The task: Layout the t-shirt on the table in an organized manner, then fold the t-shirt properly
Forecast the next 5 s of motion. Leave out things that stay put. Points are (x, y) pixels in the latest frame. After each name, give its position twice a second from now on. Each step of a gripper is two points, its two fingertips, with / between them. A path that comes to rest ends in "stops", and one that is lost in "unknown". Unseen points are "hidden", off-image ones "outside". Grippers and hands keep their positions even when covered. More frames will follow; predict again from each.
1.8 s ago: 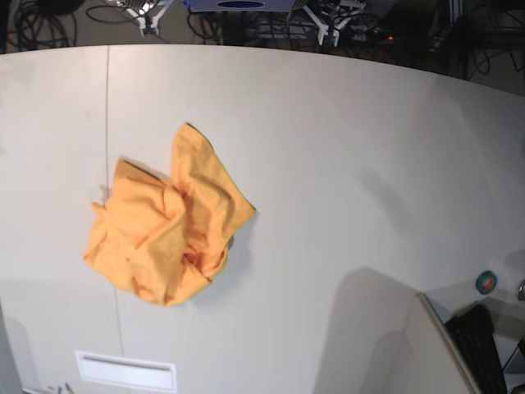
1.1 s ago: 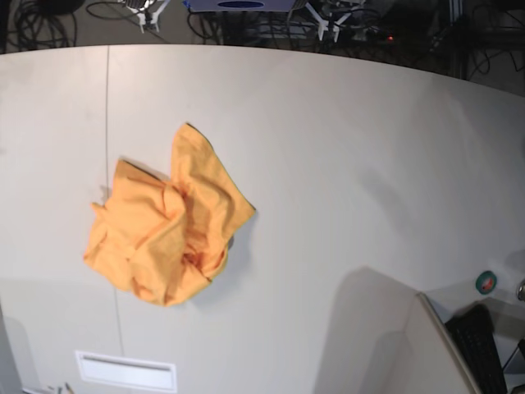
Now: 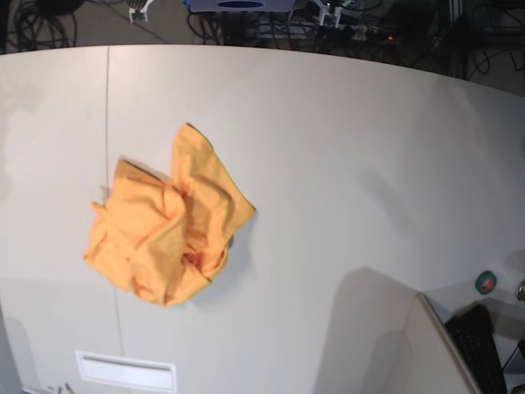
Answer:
orange t-shirt: (168, 225) (168, 225) (168, 225) (168, 225) (168, 225) (168, 225) (198, 193) (198, 193) (199, 208) (201, 225) (196, 240)
robot's left gripper: outside (359, 0)/(359, 0) (372, 24)/(372, 24) (372, 92)/(372, 92) (382, 120)/(360, 116) (385, 144)/(363, 142) (387, 153)/(365, 150) (333, 168)/(330, 167) (269, 160)/(269, 159) (303, 157)/(302, 156) (366, 176)/(366, 176)
robot's right gripper: outside outside (107, 23)/(107, 23) (168, 123)/(168, 123) (231, 182)/(196, 188) (228, 171)/(197, 178) (269, 165)/(238, 175) (199, 209)/(161, 204) (176, 219)/(174, 218) (144, 324)/(143, 324) (167, 363)/(165, 364)

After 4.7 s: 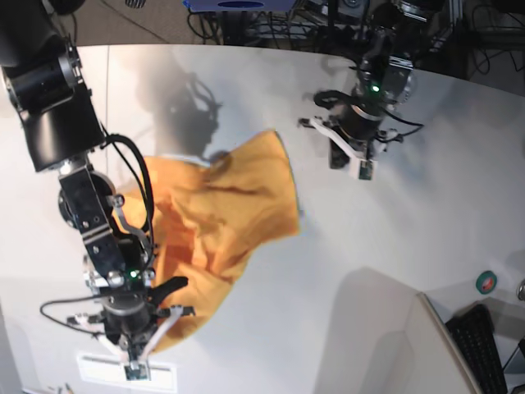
orange t-shirt: (202, 231) (192, 245) (183, 259) (176, 267) (175, 267) (175, 267) (190, 246) (194, 240) (194, 240) (194, 238) (187, 246)
robot's left gripper: (332, 164)/(332, 164) (370, 174)/(370, 174) (380, 166)/(362, 166) (412, 152)/(386, 155) (425, 141)/(398, 144) (425, 135)/(398, 138) (441, 139)/(415, 144) (443, 146)/(417, 148) (439, 143)/(414, 146) (439, 140)/(414, 143) (440, 149)/(414, 152)
robot's right gripper: (138, 352)/(137, 352) (171, 347)/(170, 348) (114, 343)/(112, 343) (193, 290)/(153, 297) (264, 220)/(232, 235) (260, 216)/(238, 232) (307, 184)/(307, 185) (296, 208)/(296, 208) (299, 151)/(263, 189) (283, 164)/(282, 165) (297, 256)/(296, 257)

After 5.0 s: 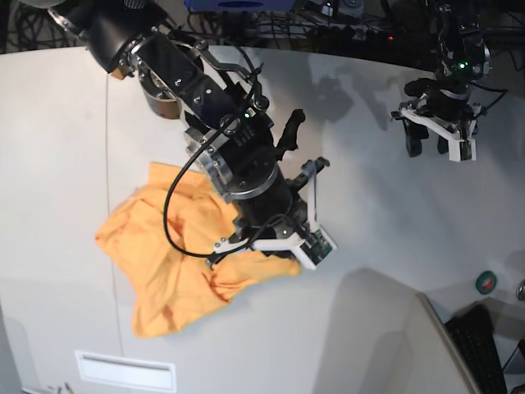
orange t-shirt: (187, 246) (160, 257) (134, 267) (136, 267) (136, 267) (136, 267) (136, 267) (139, 263) (146, 255) (153, 250) (155, 250)
robot's left gripper: (440, 149)/(414, 152) (440, 146)/(414, 149) (437, 142)/(412, 145) (438, 145)/(412, 148) (359, 173)/(330, 165) (208, 215)/(188, 191) (204, 220)/(189, 197) (204, 217)/(203, 216) (226, 198)/(226, 198) (236, 204)/(235, 204) (235, 202)/(235, 201)
robot's right gripper: (297, 256)/(296, 257) (110, 392)/outside (55, 362)/(24, 364) (185, 260)/(150, 272) (108, 266)/(71, 264) (68, 242)/(34, 238) (70, 241)/(35, 237) (82, 230)/(49, 227) (84, 227)/(58, 210) (110, 220)/(86, 203) (97, 211)/(97, 211)

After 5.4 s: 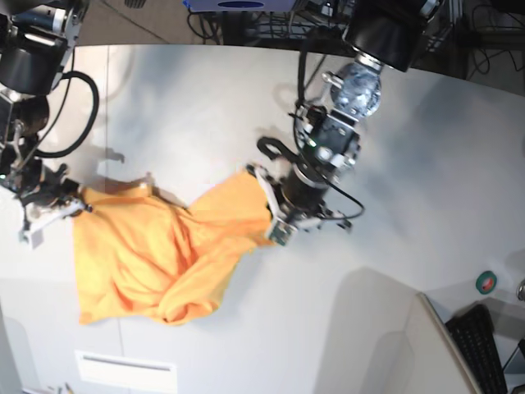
orange t-shirt: (164, 246) (205, 256) (216, 244) (208, 228) (208, 214) (209, 211) (209, 209) (209, 209) (209, 209) (207, 209) (199, 204)
robot's left gripper: (280, 232)/(279, 232) (355, 282)/(354, 282) (361, 220)/(360, 220) (353, 188)/(352, 188) (344, 142)/(344, 142) (373, 138)/(336, 132) (302, 234)/(270, 221) (300, 217)/(299, 217) (355, 196)/(354, 196) (269, 196)/(268, 196) (259, 150)/(259, 150)
robot's right gripper: (77, 215)/(76, 215) (39, 289)/(39, 288) (55, 273)/(54, 273) (51, 262)/(33, 254) (161, 199)/(140, 199) (186, 208)/(164, 210) (199, 191)/(178, 192) (156, 211)/(136, 209) (133, 240)/(115, 233) (110, 240)/(89, 228) (182, 233)/(155, 233)

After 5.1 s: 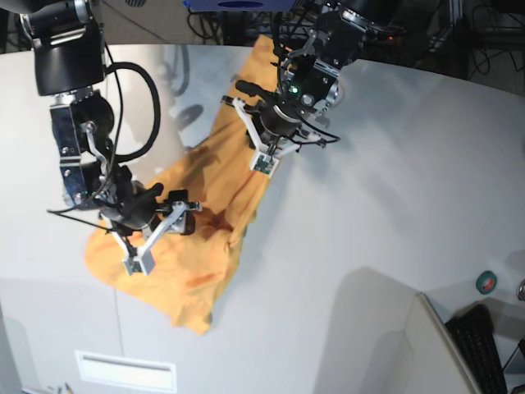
orange t-shirt: (198, 203) (199, 184) (199, 184) (203, 182) (223, 172) (238, 169) (249, 169) (259, 170) (262, 169) (260, 187) (266, 205)
robot's left gripper: (252, 139)/(252, 138) (252, 209)/(244, 206) (263, 204)/(230, 190) (281, 198)/(280, 198) (330, 171)/(329, 171) (375, 164)/(374, 164) (376, 155)/(375, 156) (377, 156)/(376, 156) (389, 150)/(388, 151) (396, 147)/(394, 147) (386, 140)/(384, 140)
robot's right gripper: (187, 235)/(161, 235) (176, 225)/(150, 225) (175, 226)/(149, 225) (199, 246)/(174, 249) (151, 243)/(134, 242) (101, 273)/(83, 267) (151, 288)/(116, 282) (187, 282)/(151, 283) (156, 298)/(155, 298) (152, 379)/(152, 379) outside

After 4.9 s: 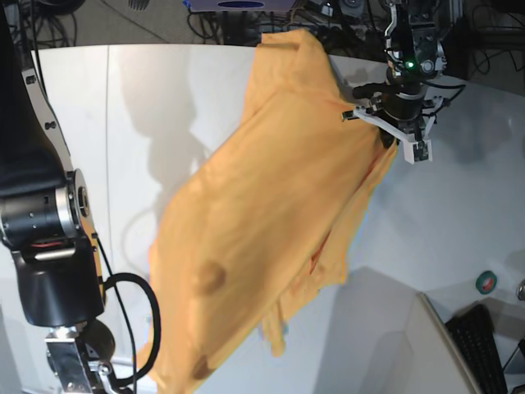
orange t-shirt: (264, 207) (272, 199) (272, 199) (265, 199) (243, 198) (250, 195) (257, 193) (258, 192) (254, 192) stops
robot's left gripper: (389, 142)/(388, 142) (384, 138)/(383, 138) (381, 141)/(380, 141) (369, 134)/(368, 134) (387, 119)/(357, 124) (392, 136)/(363, 142) (380, 133)/(351, 140) (348, 235)/(318, 233) (338, 247)/(310, 240) (335, 236)/(307, 230) (332, 236)/(331, 235)
robot's right gripper: outside (155, 366)/(128, 365) (172, 232)/(171, 232) (165, 213)/(165, 213) (94, 228)/(94, 228) (94, 233)/(94, 233) (171, 192)/(171, 192) (151, 195)/(151, 195) stops

